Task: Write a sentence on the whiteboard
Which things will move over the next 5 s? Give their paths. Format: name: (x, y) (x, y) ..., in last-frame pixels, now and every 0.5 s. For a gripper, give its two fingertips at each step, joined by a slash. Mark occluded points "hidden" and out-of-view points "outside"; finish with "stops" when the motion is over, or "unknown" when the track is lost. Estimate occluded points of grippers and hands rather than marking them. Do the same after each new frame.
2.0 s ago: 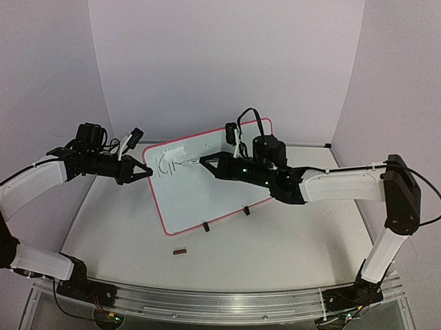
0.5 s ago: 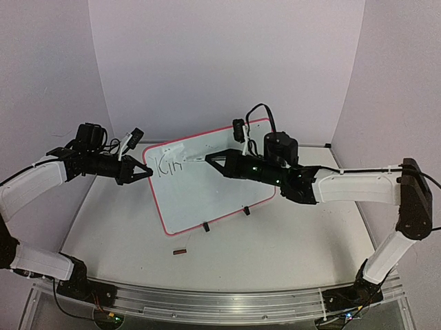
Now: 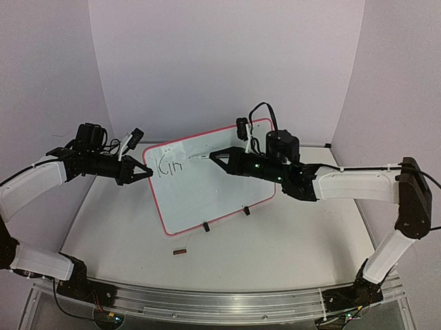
right gripper: (209, 157)/(209, 154) (207, 160)/(207, 157) (204, 163)/(204, 159) (205, 158)/(205, 155) (205, 153)/(205, 150) (206, 149)/(206, 146) (209, 159)/(209, 155) (214, 160)/(215, 156) (216, 155)/(217, 152) (214, 156)/(214, 152) (213, 158)/(214, 154)

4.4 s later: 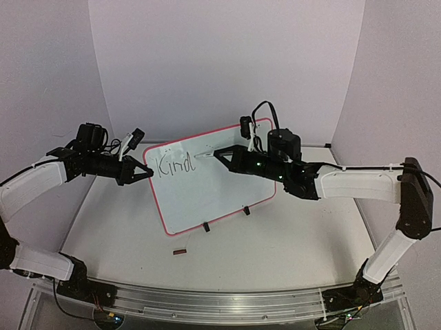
white marker: (213, 155) (213, 157) (213, 159) (213, 159) (215, 157) (218, 160) (220, 162) (223, 155) stops
right gripper: (214, 155)/(214, 152) (213, 157)/(214, 154) (213, 160)/(214, 156) (213, 160)/(214, 156) (215, 158)/(215, 154) (218, 161)/(218, 157) (220, 162)/(221, 159) (223, 155)/(224, 152) stops

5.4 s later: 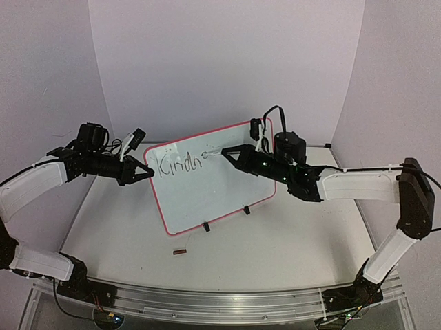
white marker: (221, 153) (226, 153) (231, 152) (236, 147) (232, 153) (230, 153) (230, 156) (233, 159) (230, 164) (231, 161) (235, 155)
right gripper: (221, 153)/(222, 150) (227, 153)/(227, 150) (232, 153)/(233, 149) (236, 148)/(237, 145) (233, 153)/(233, 150) (231, 153)/(232, 150) (230, 157)/(230, 153) (234, 160)/(235, 156) (230, 165)/(231, 161) (231, 162)/(232, 158) (235, 156)/(235, 153)

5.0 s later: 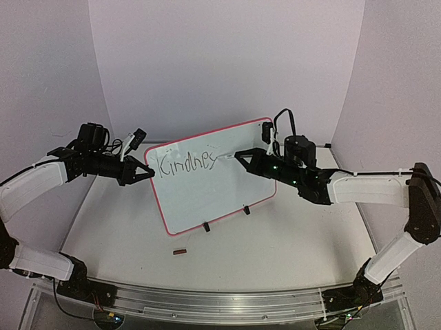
white marker: (234, 156) (240, 146) (238, 150) (235, 152) (240, 155) (241, 158) (240, 159) (239, 159) (238, 159) (236, 161) (234, 162)
right gripper: (234, 157)/(235, 153) (240, 147)/(241, 144) (238, 151)/(239, 147) (235, 153)/(236, 149) (240, 156)/(241, 153) (241, 159)/(242, 155) (240, 159)/(241, 156) (239, 159)/(239, 156) (238, 159)/(239, 156) (236, 162)/(237, 159) (234, 162)/(235, 159)

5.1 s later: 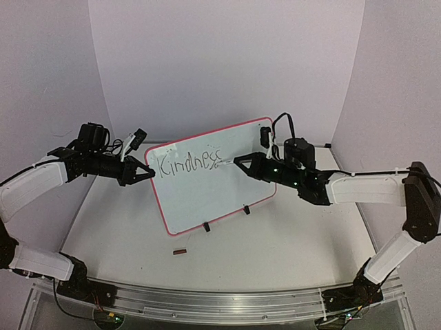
white marker: (234, 162) (238, 155) (239, 157) (244, 155) (253, 152) (254, 150) (254, 149) (256, 155) (256, 148) (255, 143) (258, 141)
right gripper: (234, 162)/(234, 159) (238, 156)/(239, 152) (239, 157)/(240, 154) (244, 156)/(245, 152) (253, 153)/(254, 149) (254, 150)/(254, 147) (254, 149)/(255, 146) (256, 156)/(257, 153) (256, 149)/(257, 145) (255, 144)/(256, 140) (258, 142)/(259, 139)

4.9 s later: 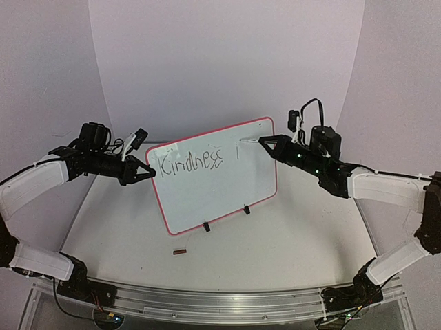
white marker: (258, 141) (258, 143) (258, 147) (258, 153) (258, 154) (258, 146) (259, 144) (263, 145) (265, 149) (267, 152) (273, 155)
right gripper: (258, 142)/(259, 138) (258, 144)/(259, 140) (258, 148)/(259, 144) (258, 154)/(259, 150) (258, 154)/(259, 151) (258, 147)/(259, 144) (259, 145)/(260, 142) (263, 147)/(264, 143) (265, 150)/(265, 147) (267, 153)/(267, 150) (273, 156)/(273, 152)

